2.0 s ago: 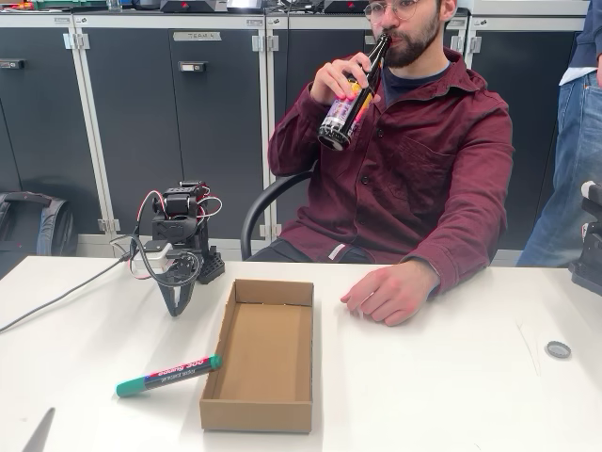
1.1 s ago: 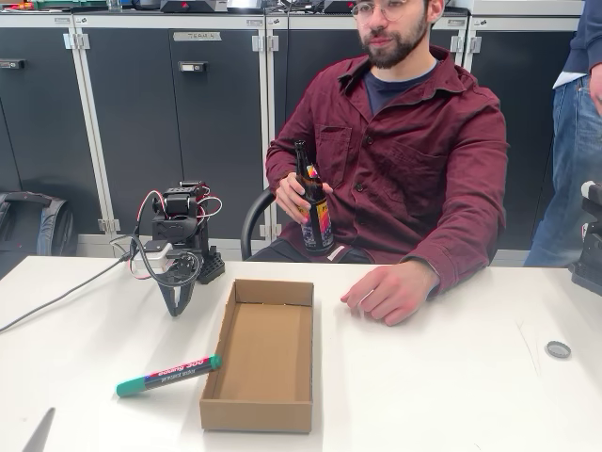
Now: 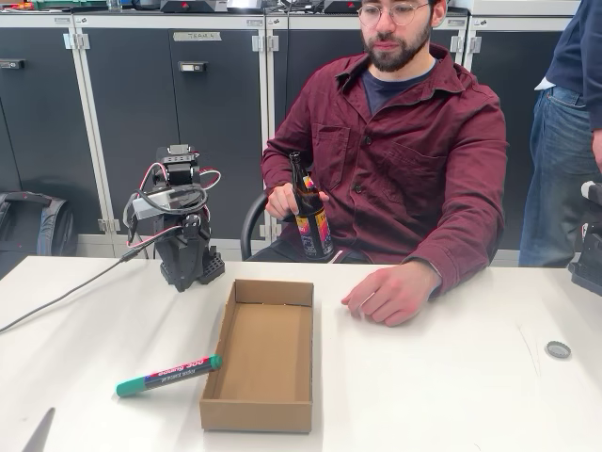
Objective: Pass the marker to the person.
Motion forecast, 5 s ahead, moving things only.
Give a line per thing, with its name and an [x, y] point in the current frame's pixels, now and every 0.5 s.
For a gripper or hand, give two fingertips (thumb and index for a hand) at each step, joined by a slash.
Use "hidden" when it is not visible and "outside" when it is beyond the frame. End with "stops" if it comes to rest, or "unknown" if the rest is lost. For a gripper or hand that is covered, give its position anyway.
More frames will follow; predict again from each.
green-capped marker: [168, 376] [168, 376] [168, 376] [168, 376] [168, 376] [168, 376] [168, 376] [168, 376] [169, 375] [168, 365] [171, 339]
hand on the left: [327, 198]/[297, 212] [328, 197]/[298, 211] [329, 199]/[299, 211] [334, 200]/[305, 211] [333, 201]/[308, 213] [335, 204]/[311, 216] [336, 205]/[315, 215] [315, 184]/[319, 221] [316, 183]/[318, 218] [340, 203]/[316, 208] [340, 202]/[317, 208]
hand on the right: [342, 302]/[351, 310] [351, 293]/[360, 300] [361, 293]/[369, 297] [375, 273]/[384, 270] [380, 219]/[392, 210] [385, 196]/[394, 171] [355, 192]/[350, 167] [334, 194]/[317, 191] [350, 152]/[336, 157] [379, 82]/[375, 77] [401, 101]/[383, 96]
gripper: [183, 293]/[183, 293] [169, 307]/[169, 307] [156, 337]/[154, 338] [149, 347]/[141, 351] [161, 355]/[152, 363] [165, 361]/[153, 371] [162, 363]/[151, 373] [156, 369]/[145, 378] [158, 378]/[147, 390] [157, 385]/[150, 392] [155, 366]/[155, 366]

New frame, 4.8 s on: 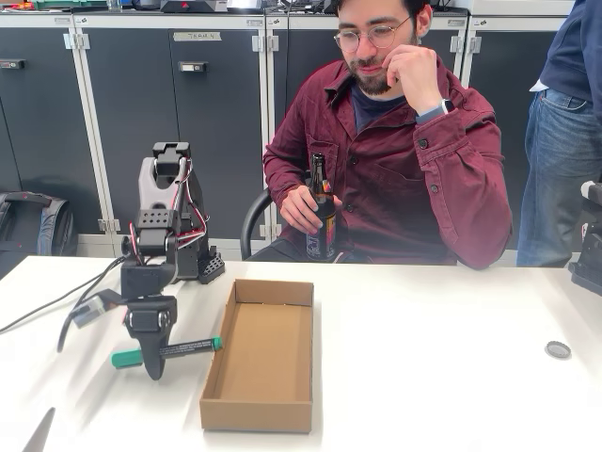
green-capped marker: [167, 352] [178, 320] [190, 287] [201, 254] [287, 243] [313, 266] [338, 285] [348, 264] [345, 220] [339, 210] [328, 227]
hand on the right: [389, 75]/[384, 66] [418, 139]/[382, 141] [447, 203]/[380, 215] [475, 266]/[378, 290] [454, 263]/[358, 286] [423, 262]/[318, 295] [372, 232]/[279, 254] [340, 215]/[256, 226] [345, 216]/[254, 219] [366, 214]/[264, 212] [364, 204]/[277, 212]
gripper: [157, 382]/[156, 382] [160, 354]/[159, 355] [168, 311]/[169, 311] [196, 281]/[197, 280] [320, 250]/[321, 249] [321, 290]/[322, 289] [356, 302]/[357, 301] [370, 304]/[371, 303] [370, 223]/[371, 222] [355, 223]/[356, 222] [339, 242]/[339, 241]

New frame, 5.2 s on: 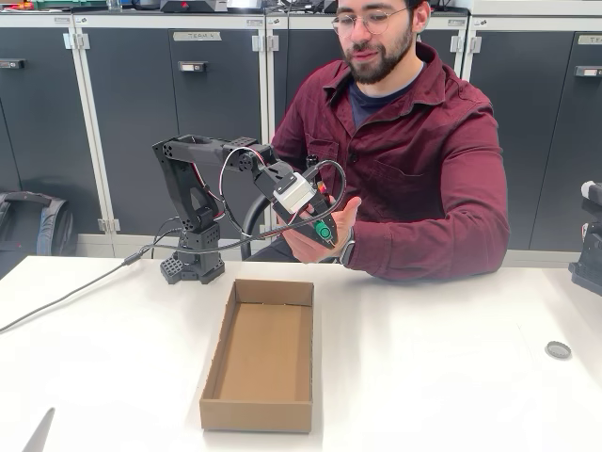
green-capped marker: [325, 232] [320, 227] [322, 237] [321, 235] [318, 231] [312, 223] [305, 214] [300, 207] [297, 201] [294, 203] [293, 207]
hand on the right: [358, 200]/[280, 215] [350, 200]/[285, 215] [332, 205]/[287, 213] [329, 211]/[292, 213] [327, 216]/[293, 210] [319, 213]/[291, 210] [309, 210]/[289, 212] [302, 205]/[287, 214] [301, 204]/[279, 224] [301, 206]/[271, 231] [301, 207]/[272, 228]
gripper: [335, 246]/[336, 246] [331, 241]/[331, 241] [326, 250]/[335, 242] [323, 253]/[338, 239] [324, 246]/[339, 232] stops

